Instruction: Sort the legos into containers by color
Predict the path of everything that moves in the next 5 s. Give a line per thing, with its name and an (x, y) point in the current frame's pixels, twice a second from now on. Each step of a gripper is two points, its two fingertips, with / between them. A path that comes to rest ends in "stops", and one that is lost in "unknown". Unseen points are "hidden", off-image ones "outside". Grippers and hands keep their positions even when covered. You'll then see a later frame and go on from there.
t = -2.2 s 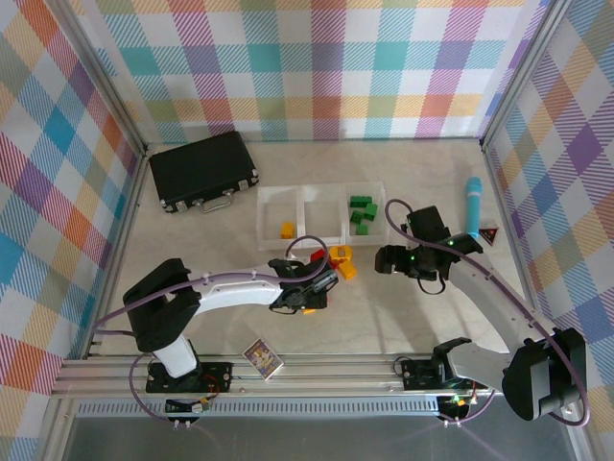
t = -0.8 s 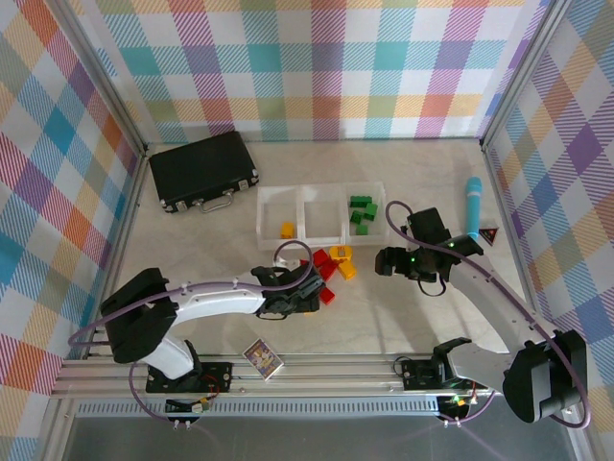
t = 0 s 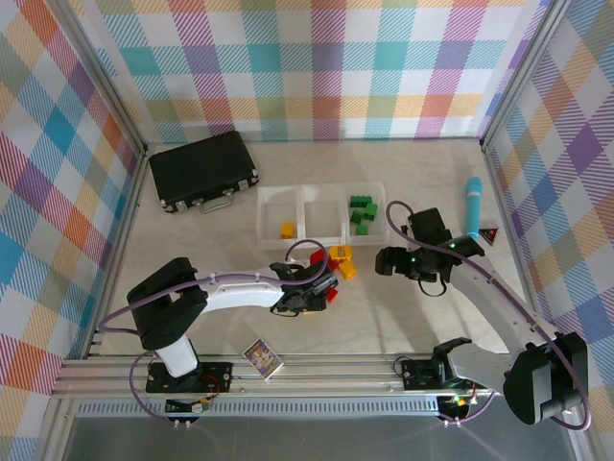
long yellow lego brick: (305, 308) (303, 308) (300, 307) hidden hidden (282, 212) stops
robot's left gripper: (292, 301)/(317, 300) (290, 300)/(308, 298) (293, 300)/(302, 298) (295, 271)/(305, 269) (273, 207)/(283, 205) (271, 208)/(283, 205) (263, 210)/(293, 205) (253, 226)/(285, 218) (239, 255)/(270, 247) (226, 274)/(257, 265) (226, 279)/(257, 269)
robot's right gripper: (381, 267)/(410, 270) (381, 267)/(410, 270) (382, 267)/(411, 271) (382, 268)/(411, 272) (382, 267)/(410, 271) (379, 268)/(407, 272) (368, 278)/(395, 282) (355, 282)/(384, 280) (343, 273)/(371, 268) (336, 271)/(361, 264) (338, 271)/(358, 265)

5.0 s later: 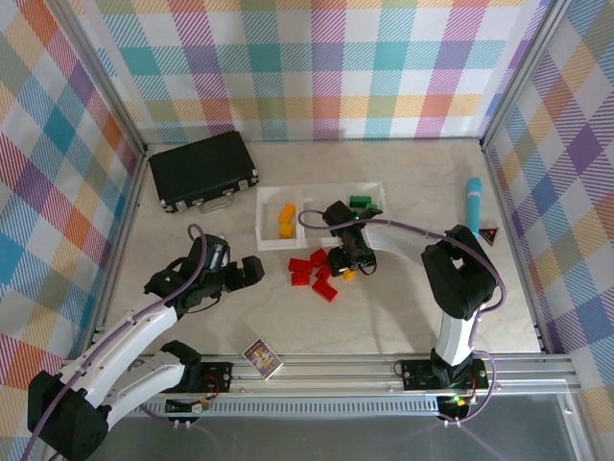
small yellow lego brick: (347, 270) (349, 270) (349, 268) hidden hidden hidden (274, 223) stops
robot's left gripper: (226, 279)/(257, 269) (224, 278)/(255, 268) (222, 277)/(253, 266) (211, 277)/(244, 265) (207, 282)/(239, 270) (206, 285)/(239, 273) stops
robot's right gripper: (338, 271)/(358, 265) (341, 270)/(357, 265) (343, 266)/(352, 263) (312, 215)/(322, 213) (282, 208)/(291, 206) (269, 210)/(279, 208) (266, 206)/(285, 202) (305, 219)/(336, 215) (327, 243)/(359, 242) (333, 245)/(362, 246) (330, 250)/(358, 251)

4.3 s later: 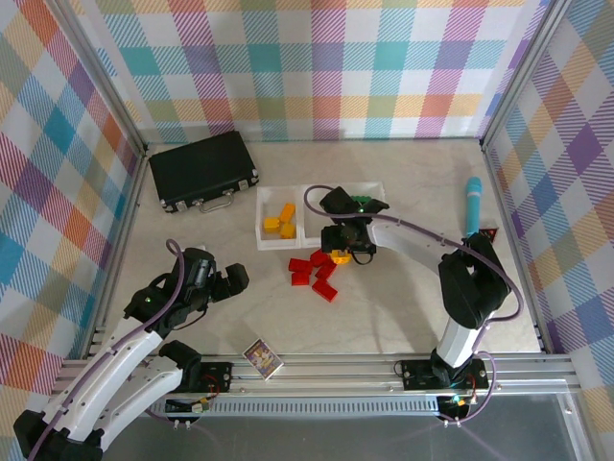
rounded yellow printed lego: (341, 254) (339, 254) (338, 254) (340, 257) (344, 264) (349, 272) (350, 274) (349, 275) (348, 268) hidden (282, 225)
robot's right gripper: (331, 245)/(361, 245) (331, 250)/(359, 251) (327, 249)/(355, 251) (334, 252)/(357, 253) (344, 259)/(364, 260) (346, 262)/(374, 270) (345, 259)/(369, 273) (344, 263)/(364, 276) (348, 270)/(357, 274) (308, 214)/(319, 214) (273, 215)/(282, 212)

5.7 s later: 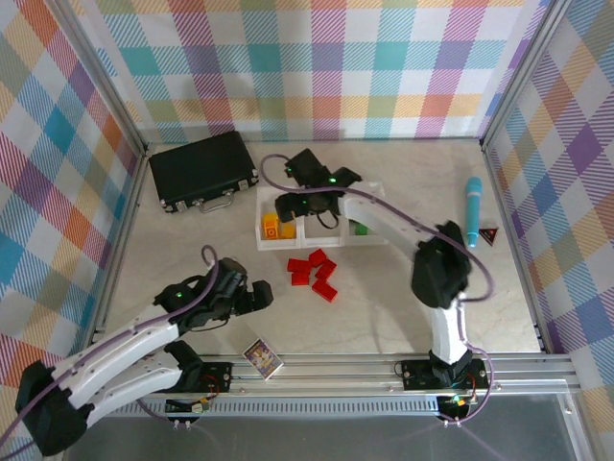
long red lego brick: (324, 290) (324, 290) (324, 290) (322, 278) (319, 267) (321, 229) (318, 199) (320, 215) stops
robot's left gripper: (234, 303)/(266, 294) (262, 289)/(297, 287) (232, 282)/(267, 275) (215, 289)/(251, 281) (213, 290)/(249, 282) (212, 291)/(247, 282) stops
robot's right gripper: (285, 211)/(313, 201) (337, 246)/(367, 238) (324, 289)/(349, 277) (313, 297)/(334, 283) (323, 292)/(329, 287) (313, 227)/(321, 223) (312, 195)/(320, 193) (312, 200)/(330, 197) (343, 232)/(365, 234) (329, 265)/(353, 267) (319, 265)/(345, 267)

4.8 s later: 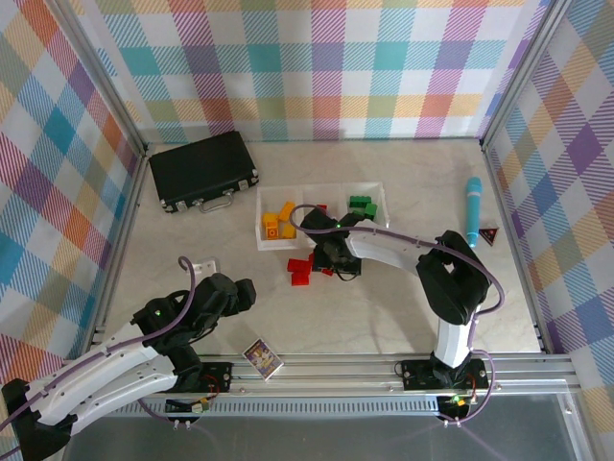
long red lego brick: (330, 264) (329, 264) (331, 260) (332, 257) hidden (328, 215) hidden (331, 216) (331, 216) hidden (332, 215)
robot's right gripper: (323, 266)/(349, 268) (319, 267)/(343, 268) (325, 266)/(340, 267) (331, 251)/(341, 251) (316, 202)/(325, 201) (314, 214)/(339, 211) (318, 251)/(345, 251) (312, 260)/(339, 259) (307, 253)/(331, 252) (310, 250)/(324, 249) (313, 249)/(326, 248)

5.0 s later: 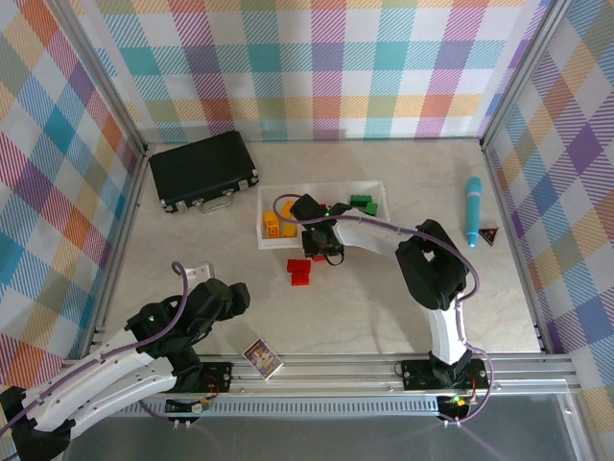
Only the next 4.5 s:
small red lego brick: (319, 254) (321, 219) (320, 224) hidden (320, 224) stops
small red lego brick: (300, 279) (300, 279) (300, 279) (300, 279) (300, 279) (300, 279) (300, 279) (305, 264) (312, 241) (319, 217)
robot's right gripper: (314, 249)/(326, 248) (315, 208)/(326, 207) (317, 201)/(328, 200) (309, 233)/(336, 231) (292, 272)/(322, 268) (283, 277)/(312, 274) (291, 281)/(315, 278) (298, 279)/(312, 277) (302, 261)/(316, 258) (317, 209)/(331, 207)

